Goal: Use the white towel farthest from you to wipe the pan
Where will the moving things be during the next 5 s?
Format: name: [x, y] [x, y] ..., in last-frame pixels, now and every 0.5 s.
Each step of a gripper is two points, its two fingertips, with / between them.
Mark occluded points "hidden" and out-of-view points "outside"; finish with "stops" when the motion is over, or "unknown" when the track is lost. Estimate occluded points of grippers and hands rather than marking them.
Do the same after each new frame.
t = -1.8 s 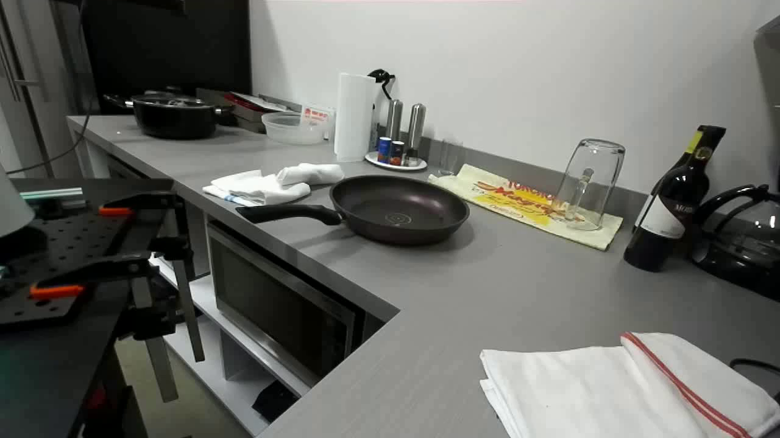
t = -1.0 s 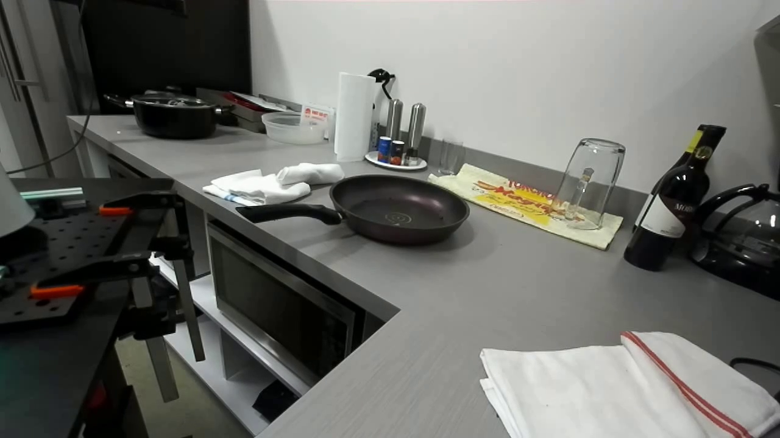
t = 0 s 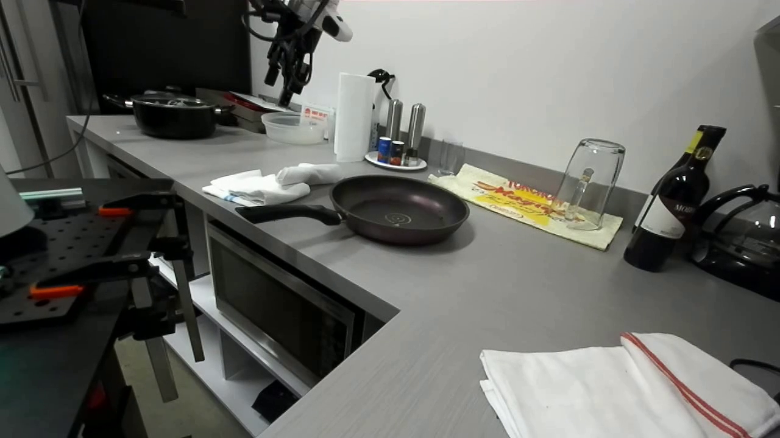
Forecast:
rolled white towel: [310, 174] [310, 174] [310, 174] [310, 174] [309, 175] [309, 175] [322, 161] [345, 134] [353, 147] [359, 162] [365, 176]
gripper: [282, 106]/[269, 86] [307, 143]/[292, 123] [319, 167]/[301, 150] [319, 170]/[300, 152] [317, 182]/[299, 165] [315, 187]/[302, 174] [316, 176]/[313, 172] [343, 138]/[340, 135] [370, 126]/[367, 122] [366, 158]/[363, 154] [365, 181]/[362, 177]

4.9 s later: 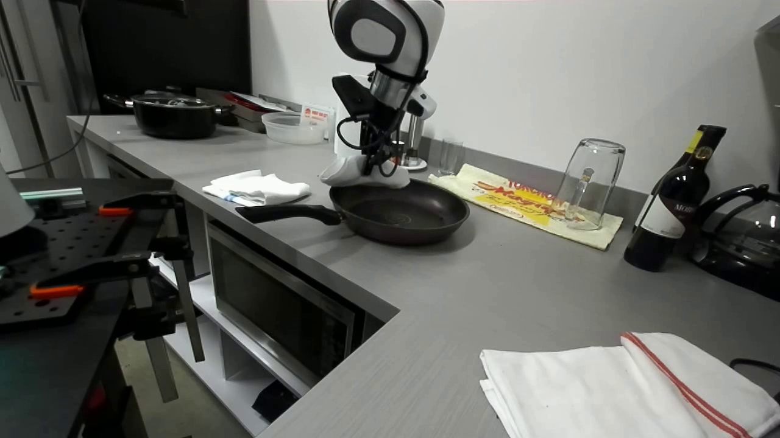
rolled white towel: [364, 173] [366, 184] [369, 196] [382, 205] [401, 213] [433, 217] [452, 215] [449, 182] [377, 157] [305, 131] [286, 143]
gripper: [365, 176]/[363, 172] [367, 191]/[365, 187] [364, 200]/[361, 196] [371, 213]/[367, 210] [402, 223]/[397, 221] [439, 232]/[433, 231] [465, 225]/[458, 226] [456, 172]/[450, 174] [363, 112]/[359, 112] [293, 112]/[290, 109] [295, 145]/[293, 142]

